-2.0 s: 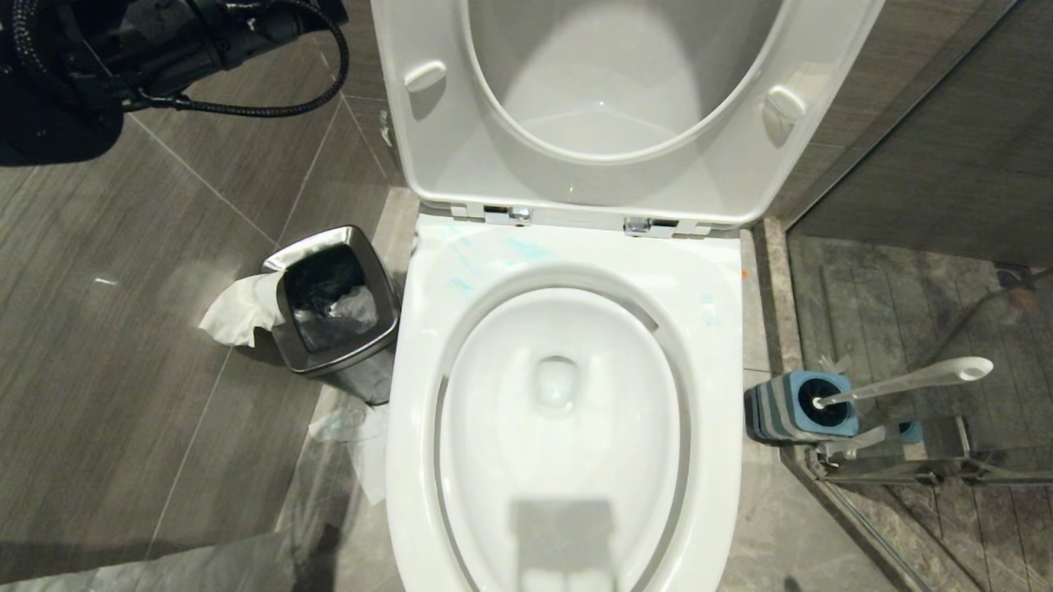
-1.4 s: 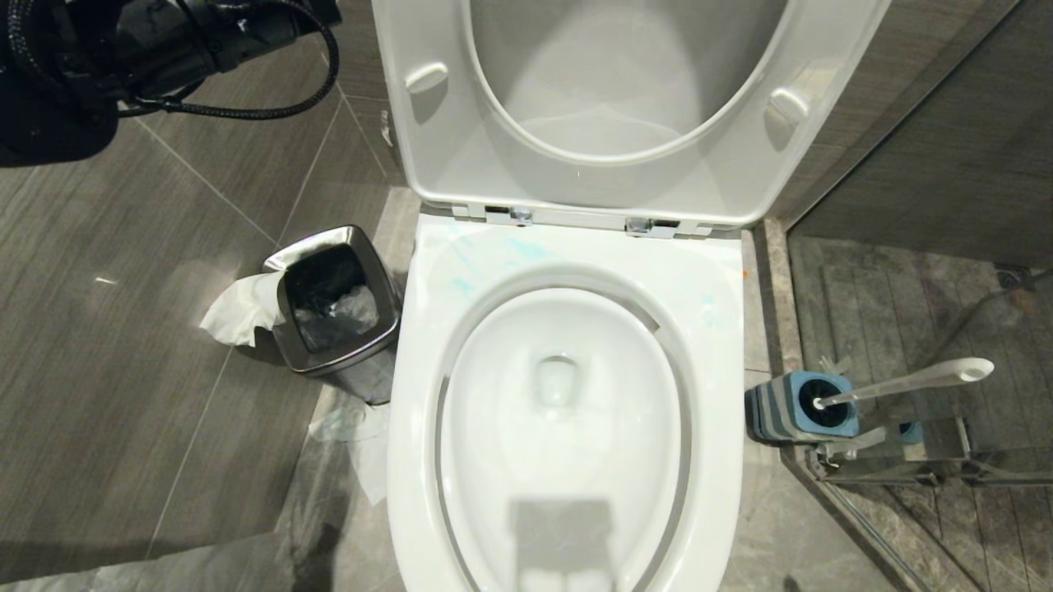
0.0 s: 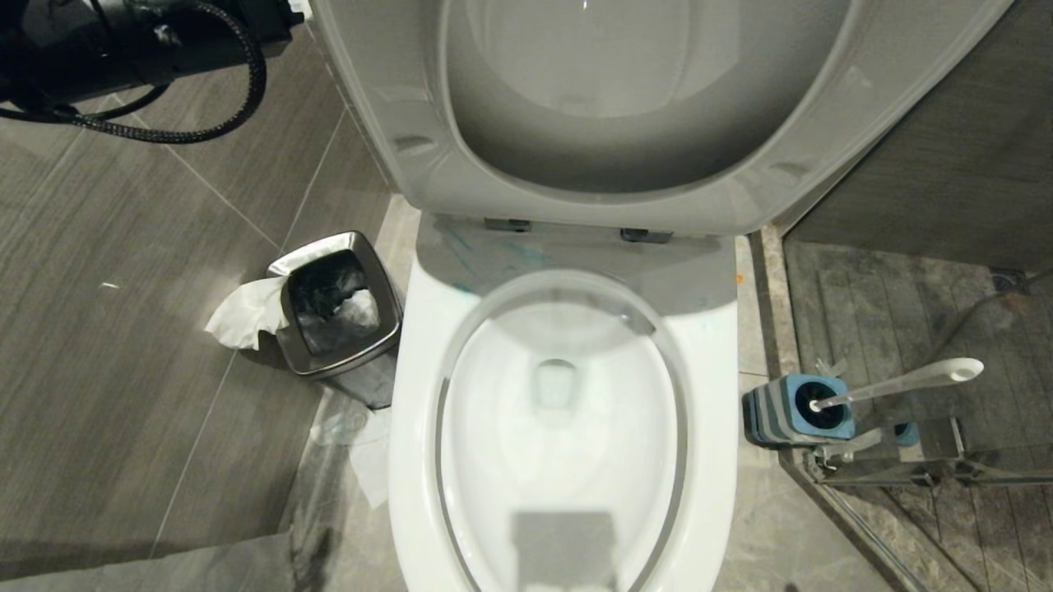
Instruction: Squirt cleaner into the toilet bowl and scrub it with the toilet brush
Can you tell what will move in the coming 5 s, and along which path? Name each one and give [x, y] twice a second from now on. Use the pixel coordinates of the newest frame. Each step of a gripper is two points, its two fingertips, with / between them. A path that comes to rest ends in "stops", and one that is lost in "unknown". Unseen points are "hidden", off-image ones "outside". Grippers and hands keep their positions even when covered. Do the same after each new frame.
white toilet seat: [638, 85] [626, 101] [611, 165] [604, 225] [599, 277] [595, 312] [593, 340] [591, 361] [588, 383] hidden hidden
white toilet lid: [625, 76] [616, 94] [610, 110] [609, 117] [609, 124] [609, 137] [608, 162] [607, 204] [606, 246] [599, 305] [588, 375]
robot's left gripper: outside outside outside outside outside outside outside [500, 45]/[502, 47] [520, 176]/[523, 179] [541, 302]/[543, 304] [555, 392]/[556, 395]

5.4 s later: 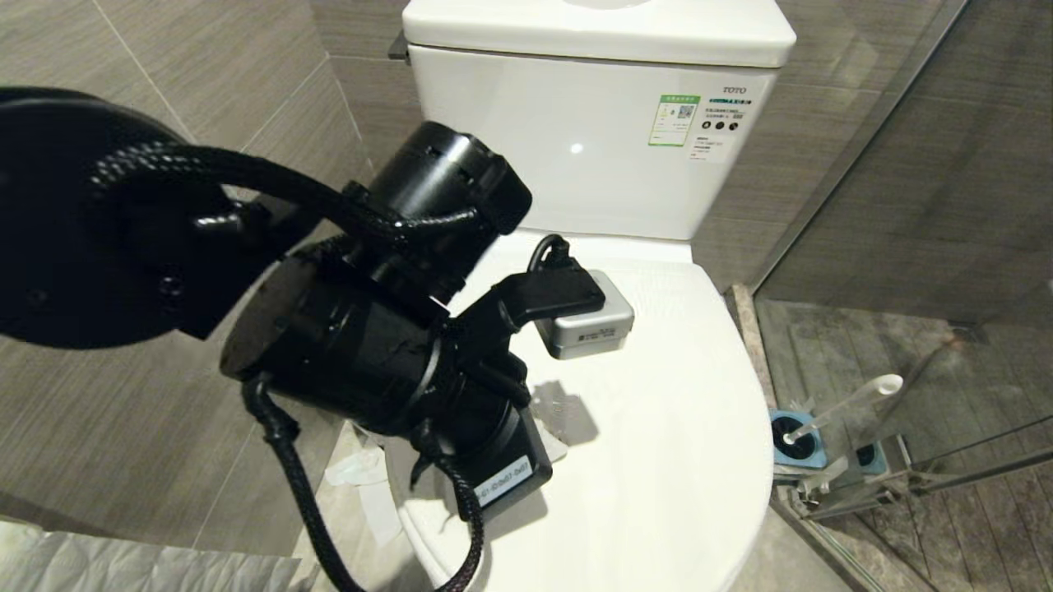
robot's left gripper: [556, 447]/[557, 450] [587, 498]/[588, 501] [602, 542]/[603, 545] [610, 549]/[610, 552] [607, 565]/[608, 568] [615, 521]/[616, 523] [539, 464]/[541, 466] [414, 333]/[416, 334] [265, 173]/[268, 173] [92, 181]/[95, 181] outside

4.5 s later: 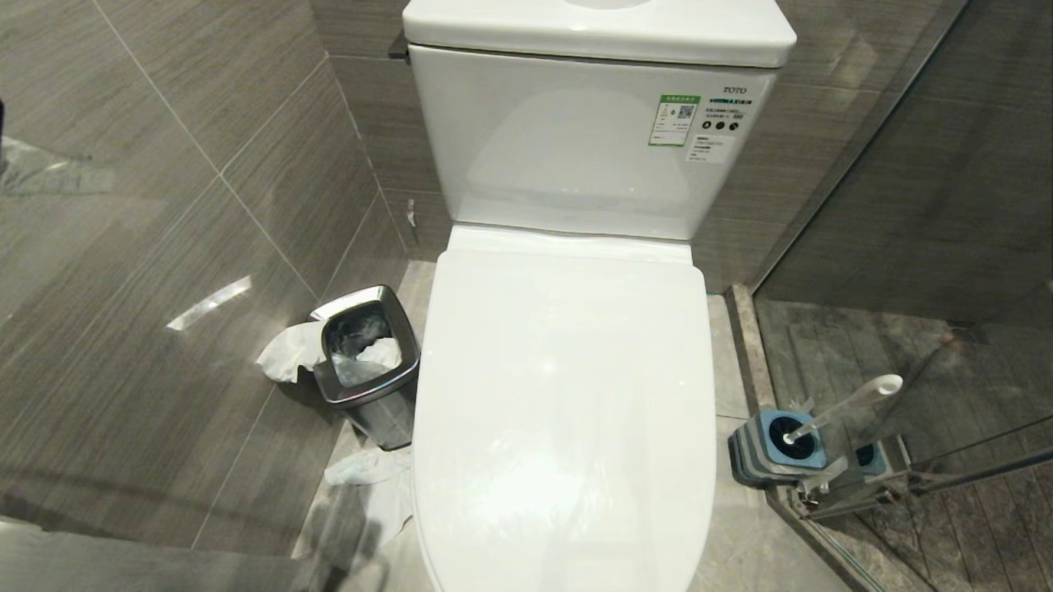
white toilet lid: [566, 428] [564, 435] [561, 446] stops
robot's left gripper: [102, 177]/[106, 178] outside outside outside outside outside outside outside outside outside outside

